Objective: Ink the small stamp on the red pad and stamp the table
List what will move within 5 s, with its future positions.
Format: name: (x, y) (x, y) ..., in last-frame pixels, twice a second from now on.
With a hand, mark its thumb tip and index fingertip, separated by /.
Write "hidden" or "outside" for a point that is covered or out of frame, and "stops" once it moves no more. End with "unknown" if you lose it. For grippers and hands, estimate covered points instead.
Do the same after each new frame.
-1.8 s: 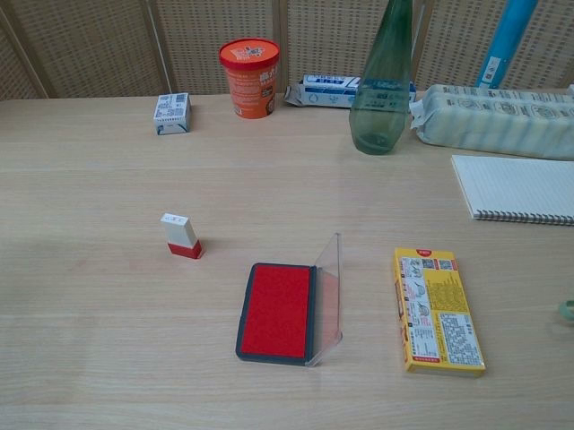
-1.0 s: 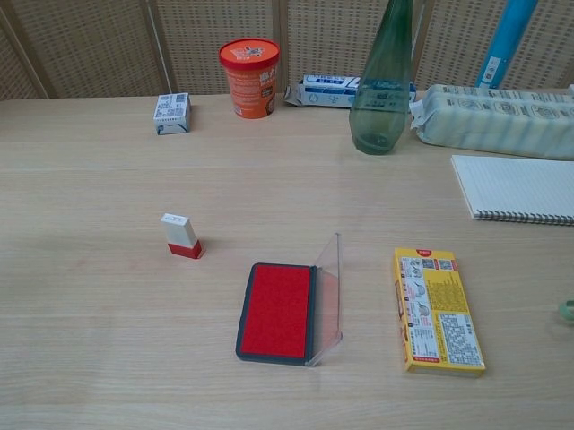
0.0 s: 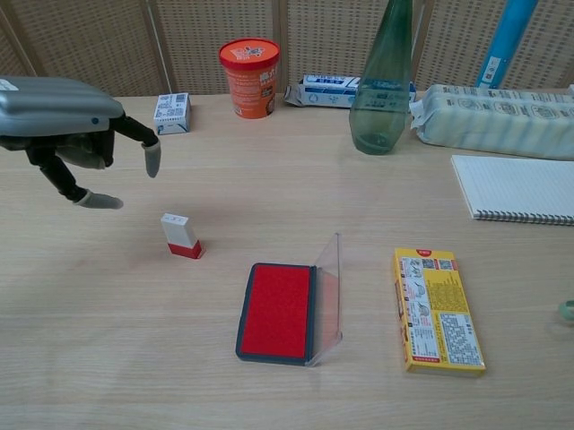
small white and red stamp: (182, 236) (182, 236) (182, 236) (182, 236) (182, 236) (182, 236) (199, 222) (242, 240) (269, 271) (276, 288) (278, 297)
silver robot hand: (121, 204)/(152, 176) (145, 217)/(172, 194) (167, 229)/(190, 211) (172, 234)/(193, 217) (177, 235)/(188, 220) (180, 234)/(185, 221) (195, 220)/(201, 207) (238, 238)/(247, 225) (266, 270)/(275, 257) (274, 290)/(283, 277) (280, 303)/(288, 289)

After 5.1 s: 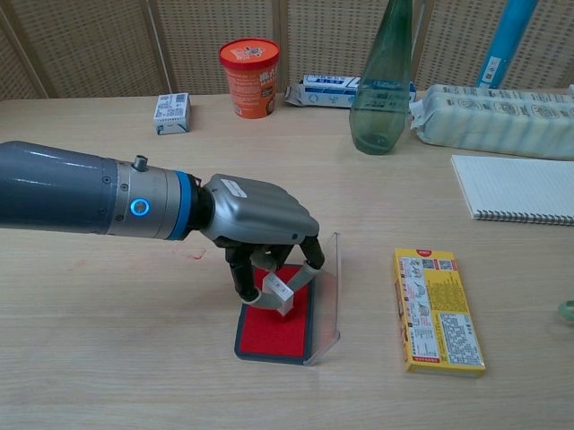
small white and red stamp: (278, 297) (274, 294) (271, 285) (240, 237) (185, 218) (165, 225) (157, 229) (157, 231) (152, 232) stops
silver robot hand: (280, 303)/(288, 289) (275, 300)/(283, 285) (273, 291)/(283, 271) (243, 242)/(251, 221) (188, 220)/(194, 204) (168, 227)/(174, 211) (160, 232)/(166, 216) (159, 235)/(165, 219) (156, 236)/(161, 219) (155, 236)/(165, 223) (147, 228)/(160, 214)

